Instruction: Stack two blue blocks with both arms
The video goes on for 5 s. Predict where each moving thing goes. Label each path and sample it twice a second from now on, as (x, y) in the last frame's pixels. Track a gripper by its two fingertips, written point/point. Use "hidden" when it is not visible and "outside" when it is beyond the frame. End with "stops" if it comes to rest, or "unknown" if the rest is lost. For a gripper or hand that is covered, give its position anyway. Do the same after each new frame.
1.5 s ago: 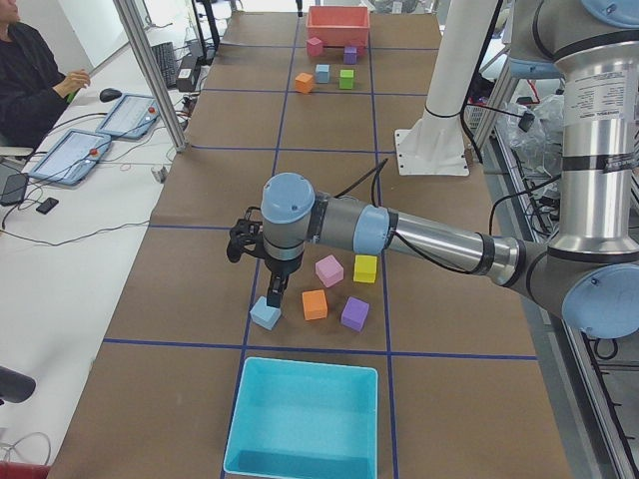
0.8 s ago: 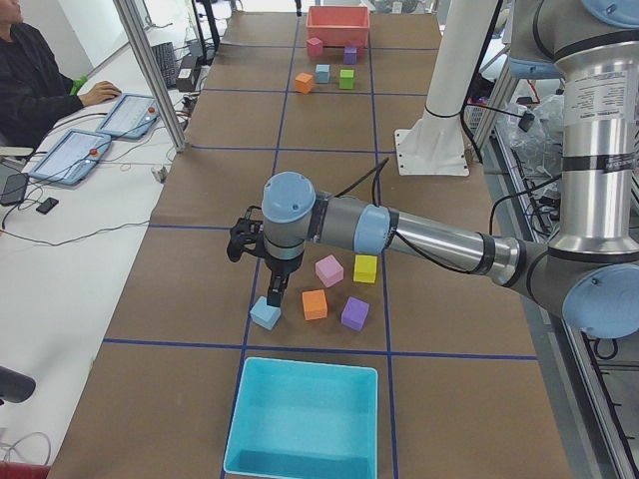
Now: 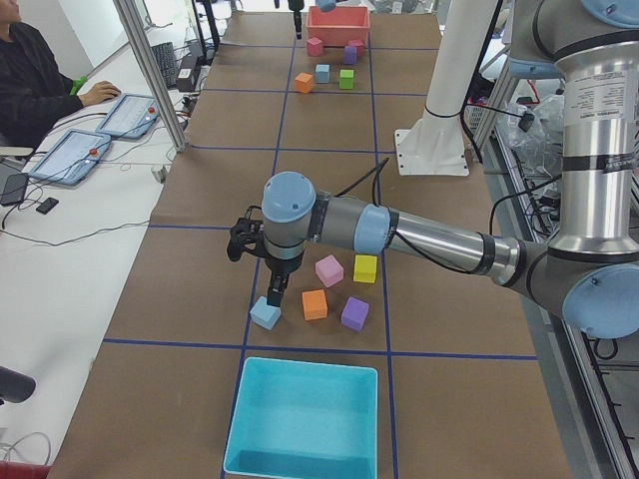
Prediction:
light blue block: (323, 73) (323, 73) (323, 73) (323, 73) (323, 73) (323, 73) (320, 72) (317, 73) (313, 77) (310, 81) (312, 99)
left gripper: (273, 306)/(277, 296) (273, 307)/(277, 297) (273, 307)/(277, 297) (273, 308)/(277, 298) (273, 308)/(277, 298) (273, 308)/(277, 298) (267, 307)/(271, 297) (257, 305)/(261, 296) (241, 301)/(246, 296) (225, 298)/(231, 296) (218, 306)/(227, 306)
right gripper: (299, 39)/(299, 35) (308, 52)/(308, 47) (317, 65)/(317, 59) (322, 72)/(322, 66) (323, 75)/(323, 69) (323, 77)/(323, 71) (321, 76)/(321, 70) (318, 77)/(318, 71) (313, 81)/(313, 75) (309, 85)/(309, 79) (311, 103)/(311, 96)

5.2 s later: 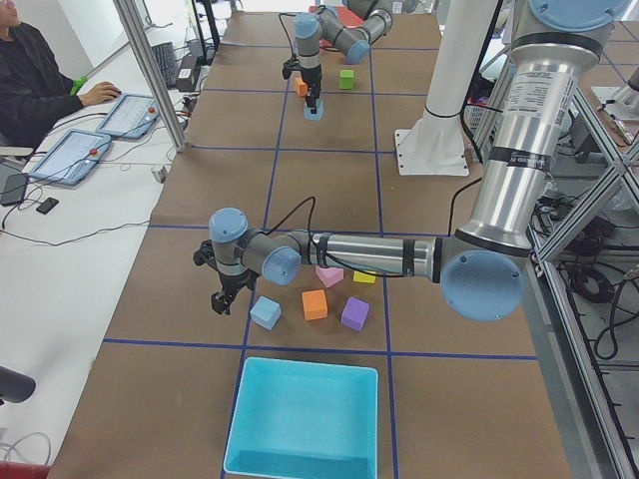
light blue block: (313, 110) (313, 118) (313, 126) (314, 132) (314, 135) stops
light blue block: (266, 313) (266, 313) (266, 313) (266, 313) (266, 314) (267, 314) (268, 314) (268, 314) (270, 312) (268, 292) (260, 256)
left gripper: (218, 311)/(227, 312) (224, 316)/(234, 315) (230, 320)/(241, 318) (236, 323)/(248, 320) (240, 324)/(252, 320) (245, 324)/(256, 320) (249, 324)/(260, 320) (250, 325)/(261, 321) (252, 323)/(264, 319) (250, 302)/(262, 299) (242, 266)/(254, 264)
right gripper: (313, 114)/(313, 106) (313, 122)/(313, 114) (313, 130)/(313, 122) (314, 136)/(314, 128) (314, 138)/(314, 130) (314, 140)/(314, 132) (314, 142)/(314, 134) (311, 142)/(311, 134) (301, 125)/(301, 118) (292, 95)/(291, 89) (289, 65)/(289, 60)

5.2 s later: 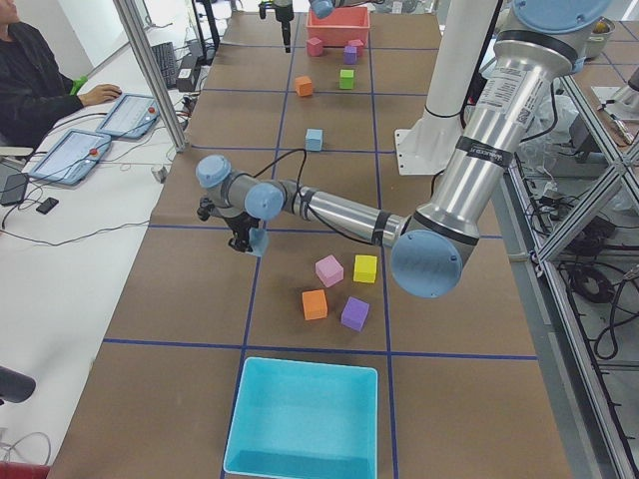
light blue block: (257, 242) (286, 165) (306, 135) (315, 124) stops
left gripper: (239, 250)/(251, 249) (280, 175)/(280, 168) (305, 144)/(304, 135) (315, 132)/(315, 123) (313, 133)/(313, 125) (312, 134)/(312, 126) (300, 133)/(300, 126) (288, 132)/(287, 126) (280, 165)/(280, 159) (275, 222)/(277, 214) (270, 279)/(273, 270)
right gripper: (288, 53)/(288, 48) (288, 28)/(288, 24) (292, 15)/(292, 11) (294, 10)/(294, 6) (296, 11)/(296, 7) (297, 11)/(297, 7) outside outside outside outside outside

